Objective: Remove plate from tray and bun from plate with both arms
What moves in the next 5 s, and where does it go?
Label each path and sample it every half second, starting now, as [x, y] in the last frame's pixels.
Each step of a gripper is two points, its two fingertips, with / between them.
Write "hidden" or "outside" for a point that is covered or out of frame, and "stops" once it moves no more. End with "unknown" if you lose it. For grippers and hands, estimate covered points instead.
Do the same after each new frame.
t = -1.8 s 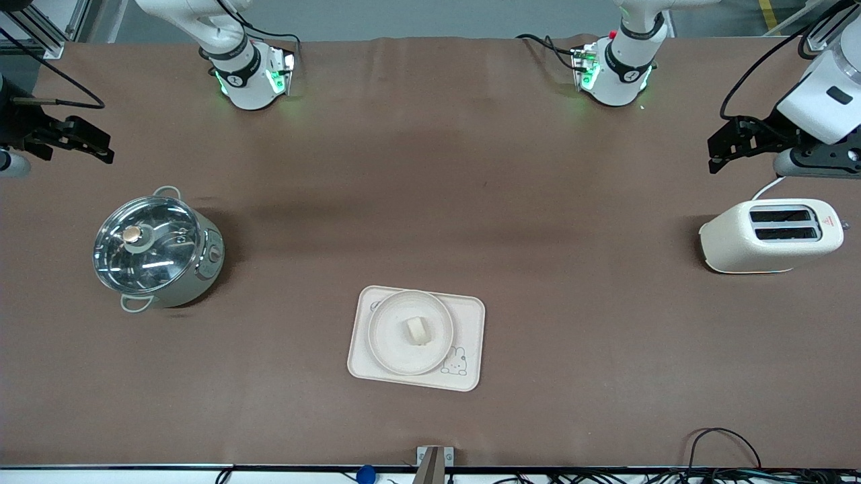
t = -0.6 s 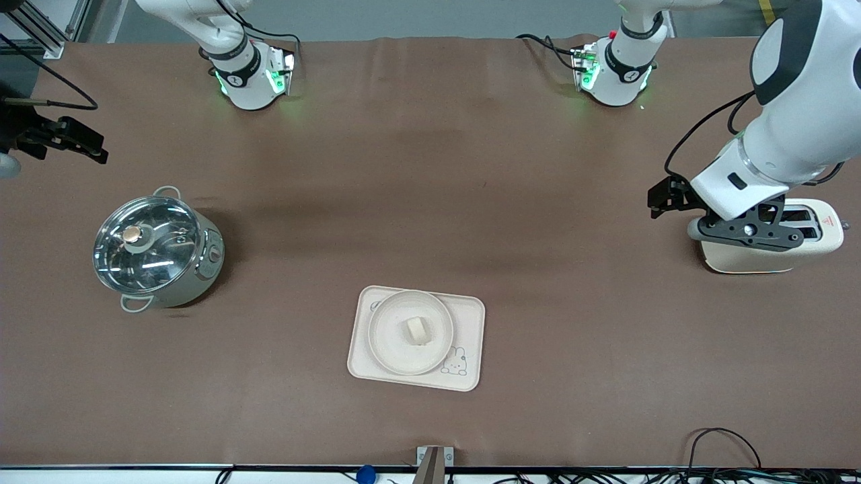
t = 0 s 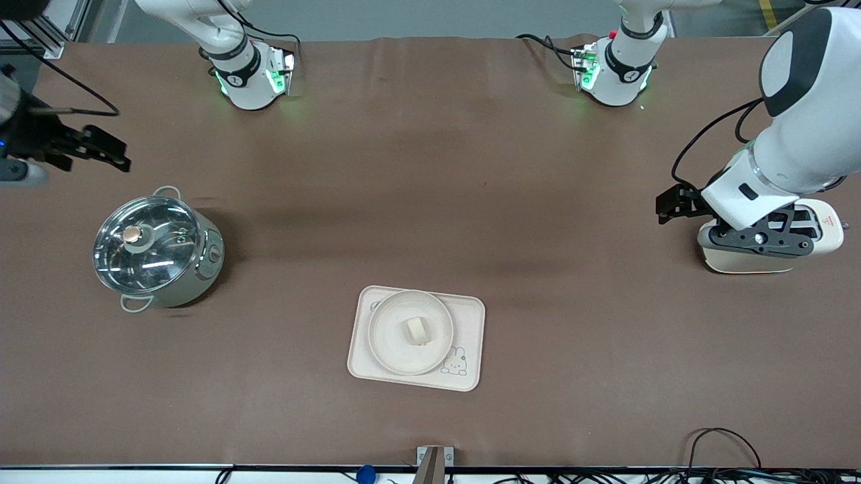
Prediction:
round cream plate: [410, 332] [410, 332] [410, 332] [410, 332] [410, 332] [410, 332] [410, 332] [411, 327] [413, 288] [415, 250] [414, 240]
small pale bun: [417, 331] [417, 331] [417, 331] [417, 331] [417, 331] [417, 331] [417, 331] [417, 325] [420, 286] [422, 247] [421, 234]
robot's left gripper: [662, 220]/[715, 227] [675, 228]/[727, 233] [677, 230]/[729, 234] [677, 230]/[729, 234] [677, 230]/[729, 234] [673, 232]/[724, 237] [671, 234]/[721, 239] [670, 234]/[721, 239] [673, 235]/[724, 240] [662, 234]/[713, 237] [600, 235]/[646, 230]
robot's right gripper: [73, 164]/[126, 166] [188, 229]/[229, 229] [282, 267]/[318, 274] [332, 282]/[365, 292] [345, 289]/[377, 300] [359, 297]/[390, 309] [367, 307]/[393, 317] [379, 313]/[382, 314] [386, 301]/[388, 301] [380, 241]/[382, 241] [377, 233]/[382, 233]

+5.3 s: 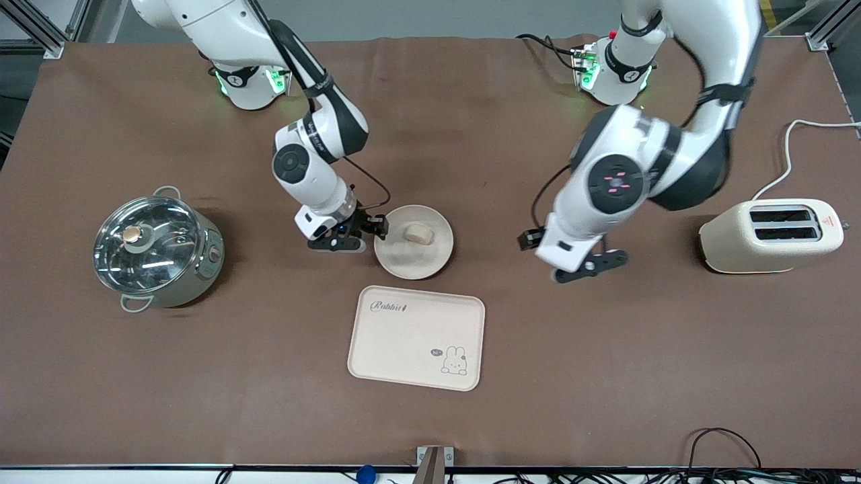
small pale bun: [420, 234] [420, 234] hidden hidden hidden hidden hidden [609, 298] stops
robot's left gripper: [530, 245]/[571, 232] [447, 246]/[478, 224] [408, 244]/[429, 218] [409, 244]/[424, 221] [417, 244]/[422, 236] [492, 282]/[498, 275] [580, 307]/[586, 298] [597, 305]/[606, 295] [602, 319]/[625, 292] [639, 314]/[672, 288] [689, 243]/[740, 230]
robot's right gripper: [362, 236]/[383, 236] [279, 238]/[313, 242] [159, 197]/[200, 204] [46, 143]/[93, 148] [12, 140]/[64, 146] [23, 159]/[74, 165] [35, 152]/[87, 156] [48, 146]/[102, 148] stops

